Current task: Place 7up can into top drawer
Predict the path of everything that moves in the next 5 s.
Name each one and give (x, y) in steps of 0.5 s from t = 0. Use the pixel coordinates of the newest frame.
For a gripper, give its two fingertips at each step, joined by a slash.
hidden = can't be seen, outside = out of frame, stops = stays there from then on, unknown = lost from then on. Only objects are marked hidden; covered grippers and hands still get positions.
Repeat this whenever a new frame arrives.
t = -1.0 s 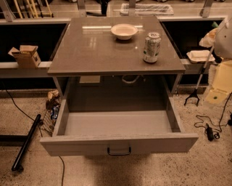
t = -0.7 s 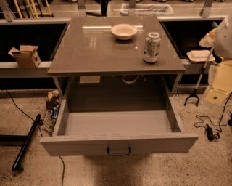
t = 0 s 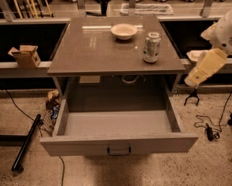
robot gripper: (188, 83)/(202, 36) (177, 77)/(194, 36) (166, 70)/(186, 36) (154, 64)/(176, 35) (145, 59)/(168, 34) (141, 54)/(161, 34) (142, 49)/(154, 35) (142, 45)/(150, 36) (144, 46)/(150, 36) (143, 47)/(150, 36) (140, 49)/(148, 38)

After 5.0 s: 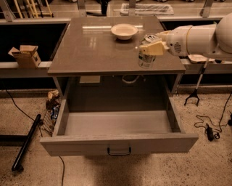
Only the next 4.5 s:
silver 7up can: (149, 51) (149, 64) (144, 76) (137, 88) (129, 101) (122, 106) (119, 109) (117, 110) stops
robot gripper: (140, 49)/(148, 38) (140, 63)/(147, 51) (136, 76)/(142, 64) (129, 89)/(134, 76) (122, 102)/(127, 89) (115, 107)/(120, 95) (112, 109)/(117, 97) (110, 112)/(117, 97) (109, 117)/(122, 93) (111, 120)/(129, 92)

